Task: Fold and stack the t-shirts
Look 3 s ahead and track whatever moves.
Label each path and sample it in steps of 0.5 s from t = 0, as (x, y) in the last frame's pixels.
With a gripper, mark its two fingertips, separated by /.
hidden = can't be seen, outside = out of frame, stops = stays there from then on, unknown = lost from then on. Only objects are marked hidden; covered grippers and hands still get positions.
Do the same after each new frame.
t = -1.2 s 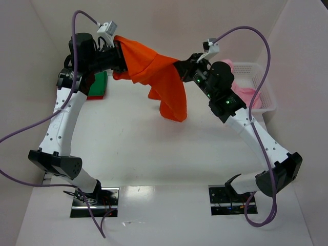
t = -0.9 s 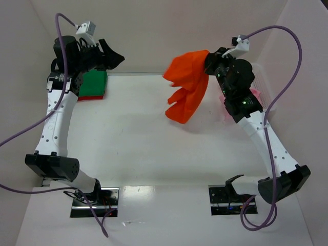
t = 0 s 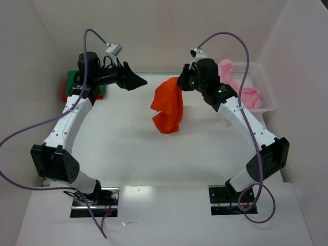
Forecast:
orange t-shirt: (169, 105) (174, 102) (173, 101) (165, 101) (142, 99) (136, 107) (119, 107)
robot's left gripper: (140, 78)/(148, 82) (153, 99)/(160, 102) (157, 101)/(159, 102) (150, 73)/(150, 73) (141, 50)/(141, 50) (125, 58)/(125, 58) (104, 49)/(104, 49)
robot's right gripper: (176, 81)/(176, 81) (176, 75)/(176, 75) (176, 75)/(176, 75) (177, 87)/(177, 87) (168, 96)/(182, 96) (162, 104)/(176, 104) (159, 104)/(172, 105)

